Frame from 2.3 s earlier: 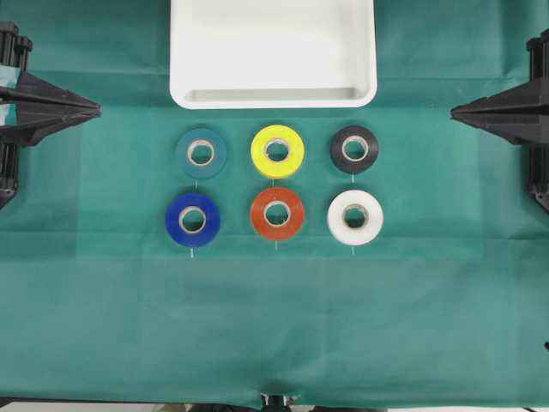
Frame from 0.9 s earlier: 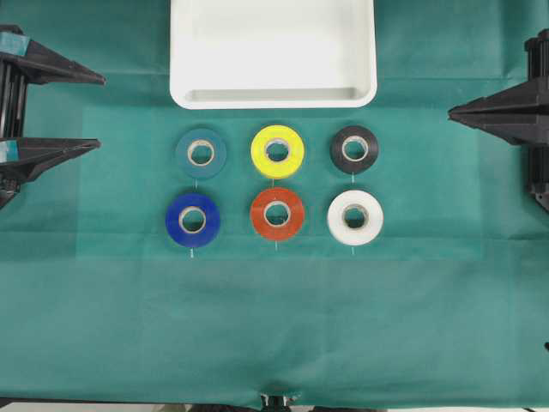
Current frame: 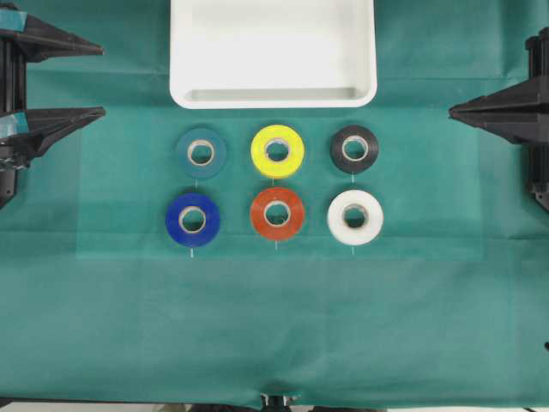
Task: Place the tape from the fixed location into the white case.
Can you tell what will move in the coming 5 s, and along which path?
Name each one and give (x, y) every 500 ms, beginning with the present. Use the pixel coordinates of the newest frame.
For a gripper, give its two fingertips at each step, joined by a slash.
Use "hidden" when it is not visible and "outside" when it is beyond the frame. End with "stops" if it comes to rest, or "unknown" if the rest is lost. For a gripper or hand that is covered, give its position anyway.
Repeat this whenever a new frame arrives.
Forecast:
left gripper: (104, 51)/(106, 112) (128, 49)/(131, 110) (168, 45)/(171, 106) (272, 37)/(276, 99) (358, 34)/(364, 97) (397, 35)/(404, 96) (400, 37)/(405, 97) (392, 50)/(397, 110) (380, 67)/(384, 128) (377, 75)/(379, 136) (379, 83)/(375, 142)

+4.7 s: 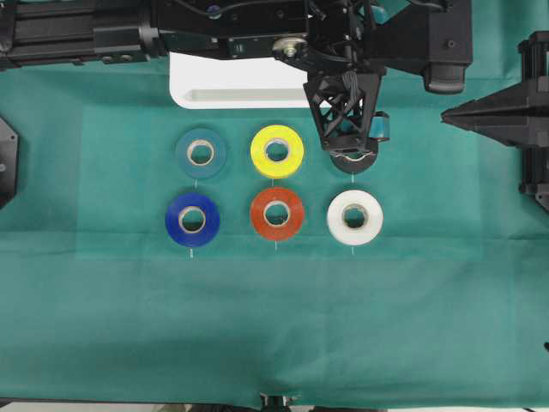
left gripper: (377, 76)/(380, 137) (380, 88)/(370, 146) (382, 99)/(360, 155) (384, 111)/(351, 164) (379, 116)/(347, 168) (374, 122)/(343, 171) (369, 126)/(339, 172) (367, 127)/(338, 172) (367, 129)/(339, 173) (367, 130)/(340, 173) (366, 131)/(342, 169)
right gripper: (441, 114)/(441, 121) (441, 114)/(441, 121) (441, 114)/(441, 121) (441, 114)/(441, 121) (440, 114)/(440, 121) (439, 115)/(439, 121) (438, 115)/(438, 122) (437, 114)/(437, 121) (434, 109)/(434, 116) stops

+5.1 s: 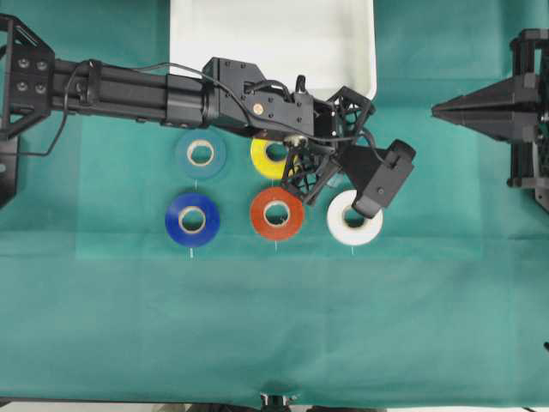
left gripper: (365, 131)/(342, 168) (365, 131)/(342, 168) (367, 130)/(344, 167) (375, 125)/(350, 163) (384, 117)/(359, 157) (390, 110)/(364, 152) (391, 108)/(365, 150) (390, 94)/(365, 136) (385, 49)/(365, 92) (371, 3)/(354, 48) (327, 2)/(311, 44)

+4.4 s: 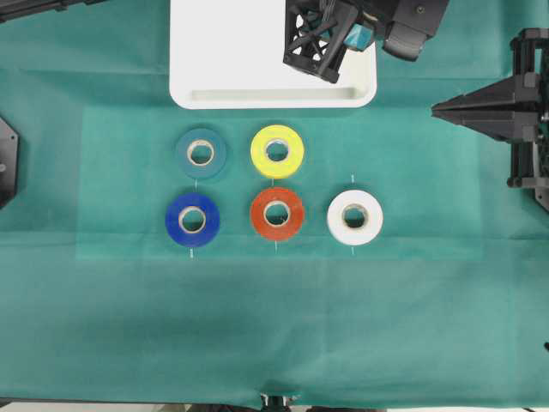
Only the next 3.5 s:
left gripper: (377, 3)/(359, 48) (333, 2)/(317, 45) (290, 1)/(274, 41) (264, 4)/(250, 44) (266, 13)/(252, 54) (268, 25)/(256, 66) stops

